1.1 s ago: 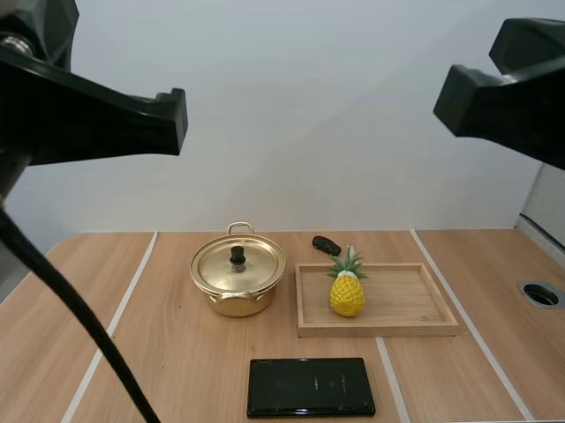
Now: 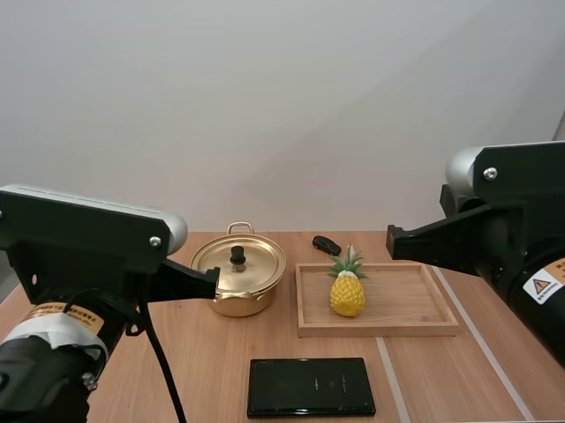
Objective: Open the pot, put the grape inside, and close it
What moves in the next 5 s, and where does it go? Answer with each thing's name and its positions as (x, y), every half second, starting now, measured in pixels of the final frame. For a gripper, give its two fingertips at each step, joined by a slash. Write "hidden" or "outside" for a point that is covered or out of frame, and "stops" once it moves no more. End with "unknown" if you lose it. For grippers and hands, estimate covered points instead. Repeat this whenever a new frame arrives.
robot's left gripper: (153, 212)/(153, 212) (149, 185)/(149, 185) (165, 233)/(165, 233) (171, 251)/(171, 251) (179, 283)/(179, 283) (182, 295)/(182, 295) (182, 295)/(182, 295) (181, 294)/(181, 294) (180, 296)/(180, 296) stops
robot's right gripper: (450, 191)/(450, 191) (431, 192)/(431, 192) (416, 237)/(416, 237) (407, 270)/(407, 270) (403, 291)/(403, 291) (401, 310)/(401, 310) stops

